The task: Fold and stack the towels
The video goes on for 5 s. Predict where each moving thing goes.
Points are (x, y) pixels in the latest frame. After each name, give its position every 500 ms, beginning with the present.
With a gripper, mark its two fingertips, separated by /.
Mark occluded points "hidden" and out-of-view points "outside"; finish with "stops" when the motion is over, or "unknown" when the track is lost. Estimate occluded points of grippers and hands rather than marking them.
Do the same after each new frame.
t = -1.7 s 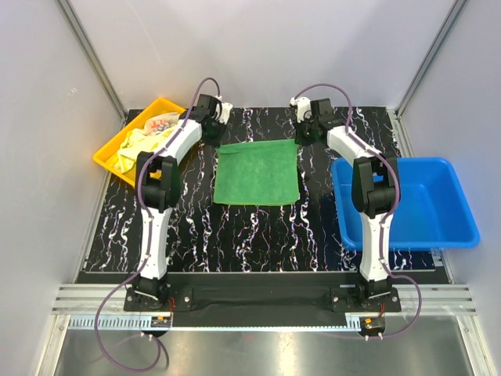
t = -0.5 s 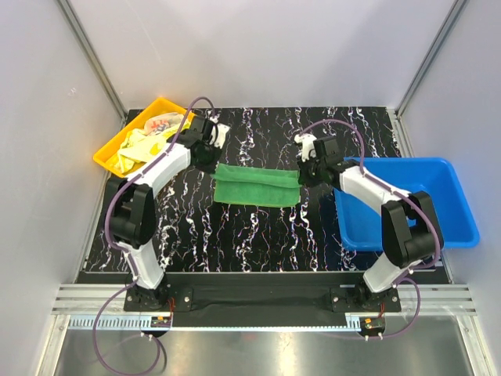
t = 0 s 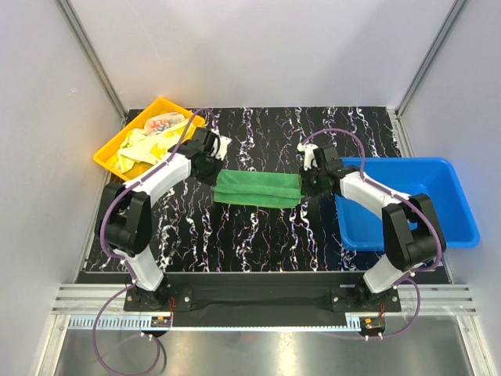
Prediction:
green towel: (257, 189) (255, 191) (254, 192) (253, 192) (253, 193) (253, 192) (253, 192) (252, 192) (250, 191) (270, 201) (298, 209)
robot's left gripper: (214, 184)/(214, 184) (206, 185)/(211, 186) (209, 188)/(217, 189) (209, 182)/(219, 182) (222, 174)/(232, 174) (222, 157)/(233, 156) (201, 147)/(216, 146) (195, 156)/(210, 154) stops
robot's right gripper: (303, 193)/(303, 193) (300, 206)/(304, 205) (293, 195)/(298, 195) (292, 211)/(295, 211) (293, 217)/(296, 217) (288, 203)/(300, 205) (285, 193)/(297, 196) (287, 195)/(298, 198) (286, 196)/(286, 196) (306, 208)/(306, 208) (330, 194)/(330, 194)

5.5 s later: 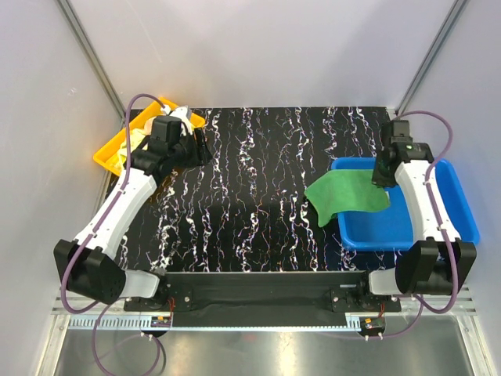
green towel: (346, 193) (361, 195) (377, 207) (383, 208) (384, 208) (384, 208) (385, 206) stops
robot's left gripper: (195, 158)/(211, 156) (195, 158)/(211, 156) (196, 157)/(211, 155) (197, 154)/(213, 152) (197, 154)/(212, 151) (193, 153)/(209, 150) (189, 146)/(206, 143) (165, 126)/(184, 121) (133, 152)/(146, 144) (146, 158)/(155, 152) (149, 138)/(149, 137)
robot's right gripper: (382, 186)/(382, 186) (402, 192)/(402, 192) (408, 197)/(408, 197) (412, 202)/(420, 203) (410, 189)/(420, 191) (400, 203)/(400, 203) (406, 199)/(406, 199) (390, 172)/(404, 178) (357, 133)/(382, 141) (349, 138)/(374, 144) (342, 142)/(367, 147)

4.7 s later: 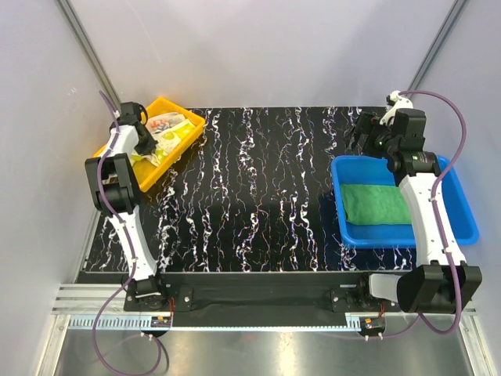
yellow crocodile towel: (151, 146) (162, 139) (192, 142) (253, 219) (253, 223) (253, 223) (253, 223) (253, 223) (253, 224) (257, 225) (259, 226)
robot's left gripper: (151, 153)/(152, 152) (147, 107)/(147, 107) (213, 121)/(213, 121) (234, 235)/(242, 235) (200, 176)/(214, 170) (196, 187)/(208, 180) (195, 183)/(207, 177) (195, 184)/(207, 178) (193, 185)/(206, 179) (198, 191)/(211, 185) (228, 210)/(243, 206)
robot's right gripper: (345, 139)/(370, 144) (342, 145)/(366, 150) (336, 139)/(360, 145) (317, 164)/(339, 168) (258, 173)/(270, 171) (237, 166)/(246, 163) (225, 174)/(232, 172) (223, 180)/(224, 180) (231, 169)/(231, 169) (282, 181)/(282, 181) (287, 181)/(287, 181)

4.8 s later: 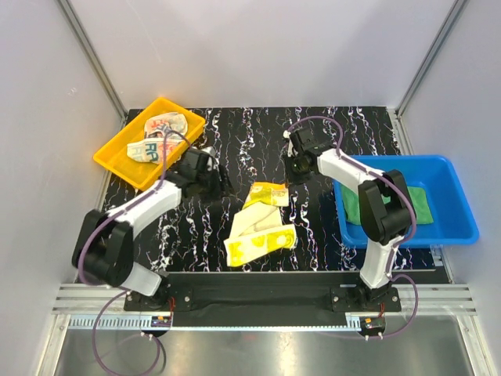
yellow crocodile towel: (260, 226) (259, 226) (260, 225) (264, 226) (238, 213) (216, 210) (209, 220) (207, 220) (208, 220) (212, 219) (213, 219)
robot's left gripper: (221, 198)/(235, 194) (242, 211)/(242, 211) (215, 171)/(219, 171) (232, 214)/(248, 212) (232, 213)/(232, 213) (220, 218)/(220, 218) (193, 197)/(210, 190) (178, 199)/(192, 189) (180, 206)/(192, 198) (185, 198)/(195, 192) (196, 194)/(199, 192)
robot's right gripper: (287, 186)/(287, 186) (281, 186)/(281, 186) (265, 170)/(265, 170) (301, 199)/(301, 199) (279, 187)/(279, 187) (272, 180)/(272, 180) (253, 182)/(262, 184) (244, 194)/(253, 196) (246, 194)/(246, 194) (257, 190)/(257, 190) (258, 190)/(258, 190)

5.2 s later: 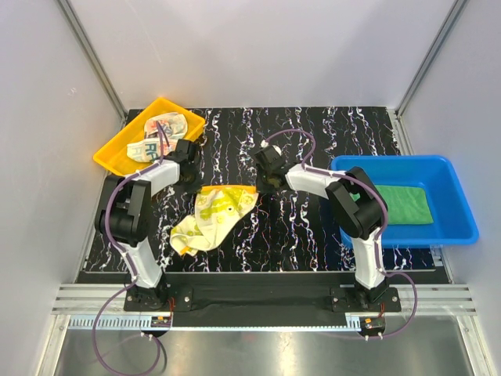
yellow crocodile towel: (213, 219) (230, 167) (261, 178) (270, 195) (261, 191) (255, 184) (254, 192) (254, 200) stops
robot's left gripper: (198, 192)/(198, 192) (206, 131)/(206, 131) (213, 139)/(213, 139) (233, 147)/(233, 147) (227, 119)/(227, 119) (228, 134)/(228, 134) (223, 148)/(223, 148) (220, 192)/(222, 192) (209, 196)/(220, 194) (210, 213)/(218, 211) (212, 217)/(220, 215)
robot's right gripper: (259, 191)/(259, 191) (279, 146)/(279, 146) (322, 143)/(322, 143) (328, 152)/(328, 152) (298, 123)/(298, 123) (288, 135)/(288, 135) (292, 152)/(292, 152) (289, 196)/(289, 196) (282, 207)/(290, 207) (284, 218)/(289, 219) (285, 222)/(288, 223)

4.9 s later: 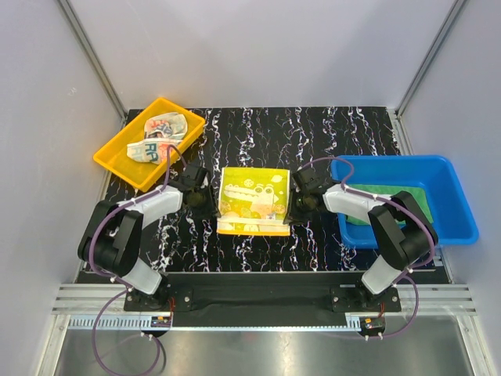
robot's left gripper: (212, 218)/(220, 215) (217, 217)/(219, 216) (218, 215)/(220, 214) (222, 213)/(222, 213) (218, 215)/(225, 213) (221, 216)/(221, 216) (220, 208)/(220, 208) (215, 210)/(215, 210) (214, 227)/(214, 227) (214, 227)/(214, 227) (217, 239)/(217, 239)

